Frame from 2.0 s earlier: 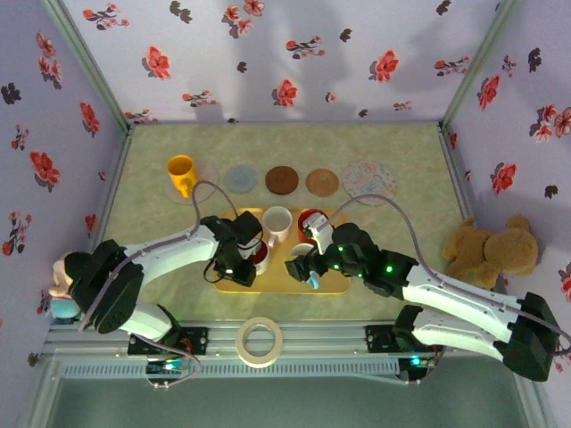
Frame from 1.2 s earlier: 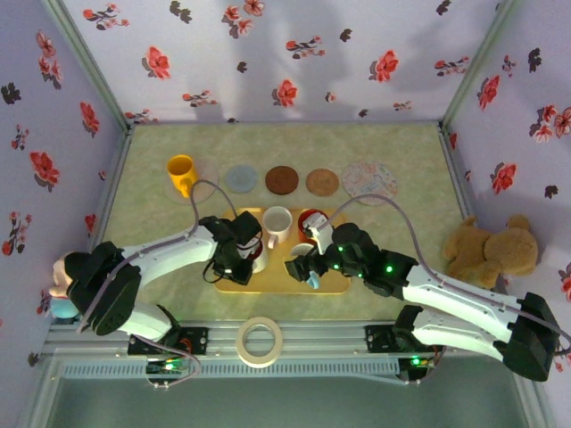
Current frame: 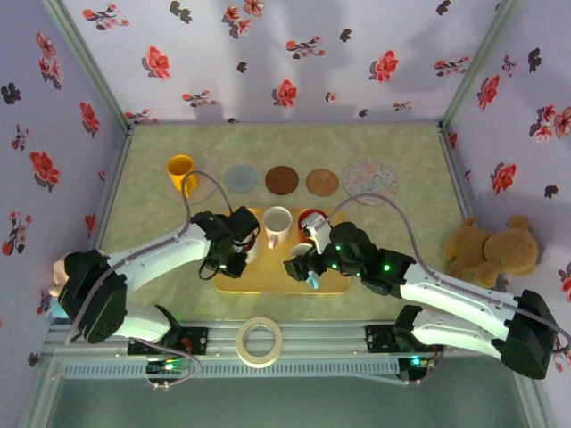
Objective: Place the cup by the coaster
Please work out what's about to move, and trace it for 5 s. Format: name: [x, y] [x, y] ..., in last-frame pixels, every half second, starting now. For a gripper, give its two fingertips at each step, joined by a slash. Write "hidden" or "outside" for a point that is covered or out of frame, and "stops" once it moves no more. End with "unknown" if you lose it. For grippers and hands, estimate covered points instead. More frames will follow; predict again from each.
white mug with red interior: [244, 247] [241, 230] [238, 212] [237, 197] [238, 183] [240, 169] stops
robot's left gripper: [230, 269]/[234, 271] [227, 254]/[232, 256] [226, 236]/[231, 237] [229, 215]/[233, 216] [231, 192]/[235, 193] [230, 189]/[234, 190] [231, 188]/[235, 188] [231, 190]/[235, 191] stops
robot's right gripper: [286, 258]/[308, 236] [281, 249]/[304, 227] [275, 230]/[300, 211] [273, 205]/[300, 192] [276, 191]/[305, 182] [277, 182]/[304, 174] [278, 179]/[304, 172] [276, 181]/[302, 173] stops

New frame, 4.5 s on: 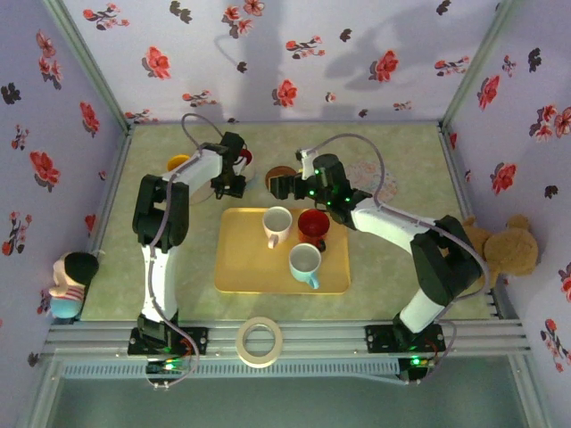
robot's left gripper: [229, 193]/[236, 195] [227, 191]/[236, 193] [222, 183]/[236, 186] [215, 171]/[236, 173] [208, 164]/[238, 166] [214, 180]/[245, 187] [230, 202]/[260, 215] [242, 221]/[268, 234] [250, 232]/[272, 242] [255, 237]/[275, 247] [262, 236]/[279, 245]
robot's right gripper: [274, 179]/[299, 172] [273, 180]/[298, 173] [273, 179]/[298, 172] [274, 179]/[300, 171] [285, 175]/[312, 164] [303, 193]/[331, 179] [314, 212]/[342, 198] [321, 225]/[348, 212] [319, 231]/[346, 218] stops

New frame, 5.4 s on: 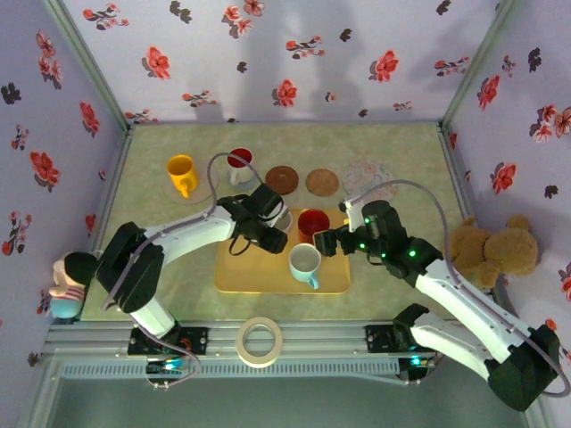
plain white mug: [277, 225] [278, 224] [278, 224] [278, 223] [277, 222] [274, 217] [268, 203] [273, 188] [277, 176] [279, 173] [281, 170]
robot's left gripper: [265, 237]/[281, 244] [268, 238]/[280, 244] [269, 238]/[277, 243] [269, 237]/[274, 240] [268, 236]/[272, 238] [265, 233]/[269, 235] [257, 219]/[261, 220] [257, 197]/[261, 198] [270, 189]/[274, 191] [274, 183]/[278, 184] [273, 181]/[277, 183]
robot's right gripper: [318, 235]/[344, 223] [317, 236]/[343, 224] [316, 236]/[343, 224] [313, 233]/[339, 221] [313, 233]/[339, 221] [311, 230]/[338, 217] [310, 223]/[337, 210] [307, 211]/[334, 199] [303, 198]/[331, 189] [308, 193]/[337, 186] [312, 193]/[340, 188]

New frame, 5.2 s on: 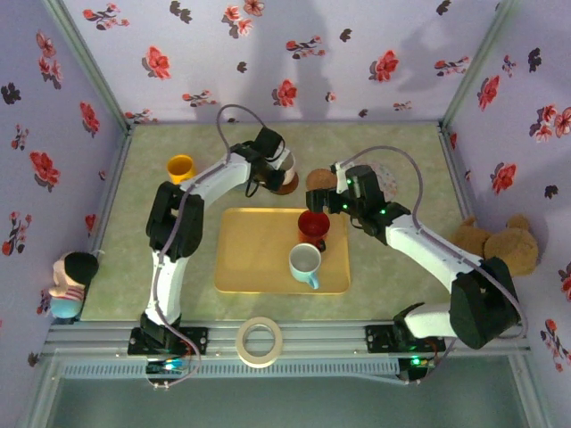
robot's left gripper: [273, 181]/[277, 183] [273, 182]/[276, 183] [271, 178]/[278, 182] [267, 176]/[281, 183] [260, 156]/[284, 167] [250, 153]/[279, 168] [244, 184]/[269, 202] [244, 212]/[264, 234] [243, 236]/[259, 261] [248, 246]/[261, 273] [251, 245]/[264, 274]
robot's right gripper: [311, 194]/[340, 188] [312, 193]/[340, 188] [311, 194]/[339, 188] [311, 194]/[339, 188] [314, 191]/[343, 183] [321, 207]/[349, 194] [317, 239]/[341, 221] [314, 265]/[336, 247] [310, 283]/[330, 267] [307, 283]/[325, 269] [307, 282]/[321, 271]

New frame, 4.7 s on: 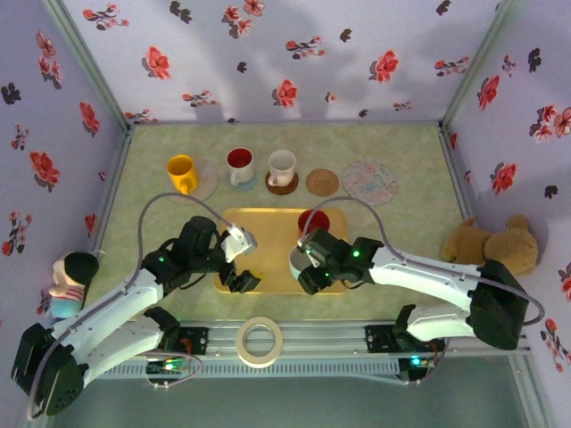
light blue mug: [305, 264] [305, 264] [304, 259] [303, 254] [301, 253] [299, 252] [296, 244] [295, 211] [310, 172] [332, 161] [330, 164]
robot's left gripper: [250, 247]/[262, 275] [251, 245]/[264, 274] [251, 243]/[264, 272] [252, 242]/[265, 271] [251, 241]/[265, 269] [249, 236]/[265, 263] [248, 223]/[266, 250] [251, 206]/[271, 234] [259, 189]/[281, 214] [264, 181]/[286, 202] [270, 180]/[291, 201]
robot's right gripper: [306, 281]/[323, 269] [309, 281]/[321, 272] [311, 274]/[318, 269] [311, 267]/[316, 263] [312, 270]/[316, 267] [311, 270]/[314, 267] [302, 262]/[306, 259] [300, 227]/[304, 225] [314, 193]/[319, 192] [334, 178]/[339, 178] [330, 179]/[334, 179]

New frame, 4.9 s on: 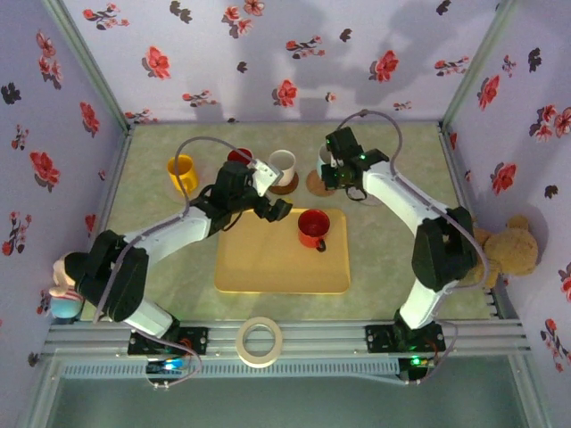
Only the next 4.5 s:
robot's left gripper: [269, 180]/[290, 201] [274, 183]/[294, 204] [275, 183]/[294, 205] [275, 184]/[294, 205] [275, 184]/[294, 206] [277, 177]/[296, 199] [278, 170]/[298, 193] [272, 167]/[292, 192] [267, 195]/[285, 223] [266, 211]/[283, 239]
robot's right gripper: [331, 179]/[336, 179] [325, 183]/[329, 182] [325, 186]/[330, 185] [323, 185]/[331, 184] [320, 187]/[336, 185] [313, 179]/[343, 177] [316, 174]/[348, 170] [326, 189]/[359, 178] [327, 221]/[356, 205] [326, 244]/[353, 230]

